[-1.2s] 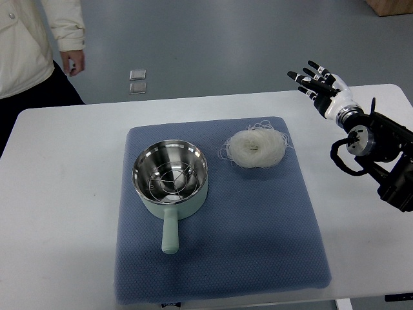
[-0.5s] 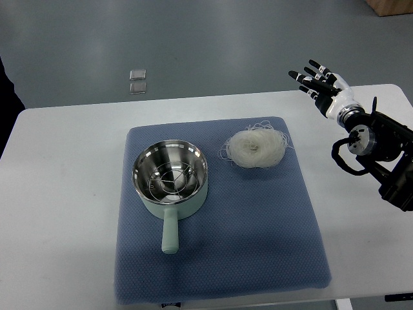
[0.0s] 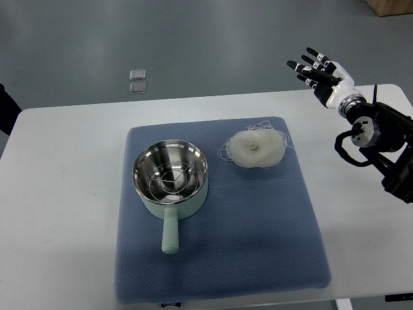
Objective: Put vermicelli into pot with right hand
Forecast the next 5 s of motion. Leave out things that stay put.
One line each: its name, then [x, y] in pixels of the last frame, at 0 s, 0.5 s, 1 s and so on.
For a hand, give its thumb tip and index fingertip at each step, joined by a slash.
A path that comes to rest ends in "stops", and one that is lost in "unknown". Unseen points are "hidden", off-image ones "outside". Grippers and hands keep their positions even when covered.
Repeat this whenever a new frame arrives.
white vermicelli bundle: [256, 147] [256, 147] [256, 147] [256, 147] [256, 147] [255, 148] [252, 150] [236, 140] [210, 112] [178, 140] [175, 157]
black and white robot hand: [288, 63]/[307, 49] [287, 60]/[303, 42] [284, 58]/[297, 35] [278, 109]/[265, 81] [272, 152]/[239, 121] [271, 162]/[242, 132] [269, 164]/[244, 134] [250, 151]/[229, 122] [226, 124]/[205, 92] [198, 150]/[170, 119] [195, 168]/[162, 137]

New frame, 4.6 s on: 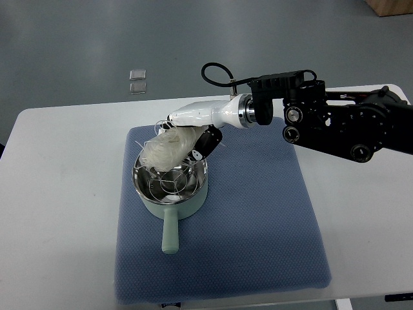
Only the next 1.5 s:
white vermicelli bundle: [172, 148] [176, 159] [175, 168] [175, 176]
black and white robot hand: [192, 158]/[163, 127] [196, 170]/[162, 139] [196, 150]/[169, 122] [196, 134]/[174, 107]

